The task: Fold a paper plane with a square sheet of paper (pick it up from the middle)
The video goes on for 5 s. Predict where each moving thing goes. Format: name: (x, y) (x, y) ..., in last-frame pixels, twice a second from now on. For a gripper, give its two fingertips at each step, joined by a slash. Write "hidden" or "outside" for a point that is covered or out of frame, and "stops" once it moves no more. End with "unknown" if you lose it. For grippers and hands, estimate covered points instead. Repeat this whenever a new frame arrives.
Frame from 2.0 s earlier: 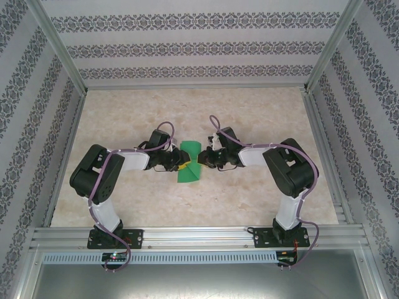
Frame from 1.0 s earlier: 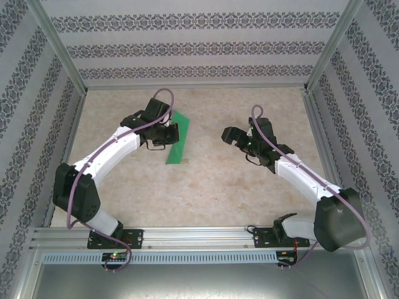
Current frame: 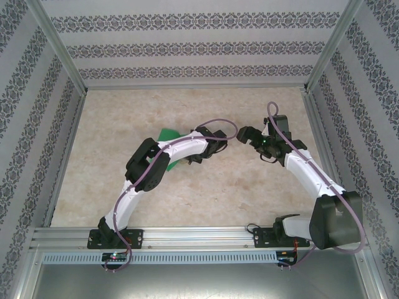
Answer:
green folded paper: (166, 149) (179, 152) (189, 155) (189, 156) (189, 158) (199, 162) stops
robot's left gripper: (182, 153)/(182, 153) (188, 154)/(203, 157) (181, 137)/(203, 133) (139, 152)/(158, 140) (141, 154)/(160, 142) (156, 153)/(172, 144) (197, 157)/(200, 156) (196, 160)/(196, 160) stops
robot's right gripper: (240, 136)/(257, 146) (239, 135)/(254, 145) (219, 134)/(232, 141) (176, 155)/(180, 156) (180, 165)/(184, 165) (195, 171)/(202, 170) (212, 156)/(222, 160) (213, 161)/(221, 165) (212, 170)/(219, 173) (210, 176)/(217, 178) (207, 174)/(212, 176)

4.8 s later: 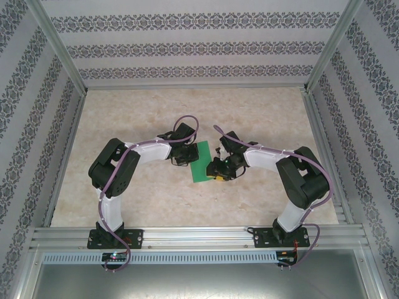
robot's right gripper: (208, 176)/(214, 178) (209, 172)/(212, 174) (210, 172)/(212, 173) (210, 173)/(210, 173) (201, 167)/(201, 167) (199, 164)/(199, 164) (198, 164)/(198, 164) (197, 165)/(197, 165) stops

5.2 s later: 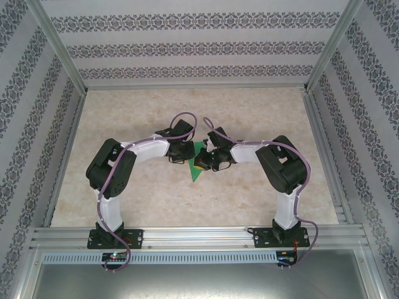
robot's left gripper: (189, 156)/(190, 156) (176, 154)/(176, 154) (179, 155)/(179, 155) (190, 162)/(191, 162) (191, 162)/(192, 162) (191, 162)/(192, 162) stops
robot's right gripper: (194, 166)/(194, 166) (191, 163)/(195, 166) (194, 165)/(195, 166) (195, 166)/(195, 166) (195, 166)/(195, 166) (195, 165)/(195, 165) (195, 165)/(195, 165) (195, 166)/(195, 166) (196, 160)/(196, 160) (202, 161)/(202, 161) (203, 161)/(203, 161)

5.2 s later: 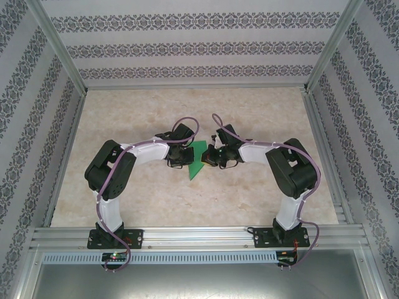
robot's left gripper: (188, 162)/(188, 162) (188, 162)/(188, 162) (188, 162)/(189, 162) (188, 162)/(189, 162) (187, 158)/(190, 158) (196, 170)/(196, 170) (195, 171)/(196, 171) (194, 172)/(194, 172) (188, 179)/(189, 178) (190, 169)/(191, 168) (190, 175)/(191, 175)

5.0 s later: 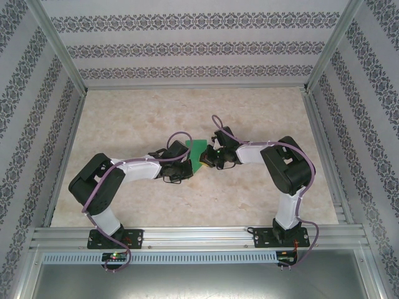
robot's left gripper: (190, 175)/(190, 175) (190, 175)/(191, 175) (190, 175)/(191, 175) (189, 175)/(190, 174) (186, 174)/(187, 174) (188, 171)/(188, 171) (190, 170)/(190, 170) (182, 173)/(182, 173) (186, 168)/(187, 168) (179, 175)/(179, 175) (183, 167)/(184, 167)
robot's right gripper: (201, 161)/(201, 161) (196, 166)/(196, 166) (196, 168)/(196, 168) (213, 154)/(213, 154) (198, 160)/(198, 160) (197, 163)/(197, 163) (197, 162)/(197, 162) (197, 162)/(197, 162) (197, 162)/(197, 162) (197, 162)/(197, 162) (200, 168)/(200, 168)

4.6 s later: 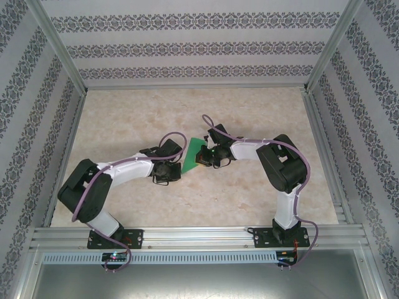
green folded paper: (195, 154) (197, 159) (197, 159) (197, 159) (197, 159) (197, 159) (199, 156) (201, 151) (209, 146) (211, 157) (212, 157)
robot's left gripper: (175, 177)/(176, 177) (186, 166)/(187, 166) (194, 163)/(195, 163) (191, 165)/(191, 164) (190, 165)/(191, 165) (190, 165)/(191, 164) (185, 162)/(189, 161) (170, 158)/(187, 154) (169, 153)/(189, 152) (187, 158)/(203, 168) (197, 158)/(209, 171)
robot's right gripper: (197, 163)/(197, 163) (202, 168)/(202, 168) (212, 159)/(219, 163) (207, 160)/(213, 164) (204, 161)/(209, 165) (199, 159)/(203, 162) (200, 161)/(200, 162) (203, 154)/(203, 154) (208, 147)/(208, 147) (213, 158)/(213, 158) (214, 157)/(214, 157)

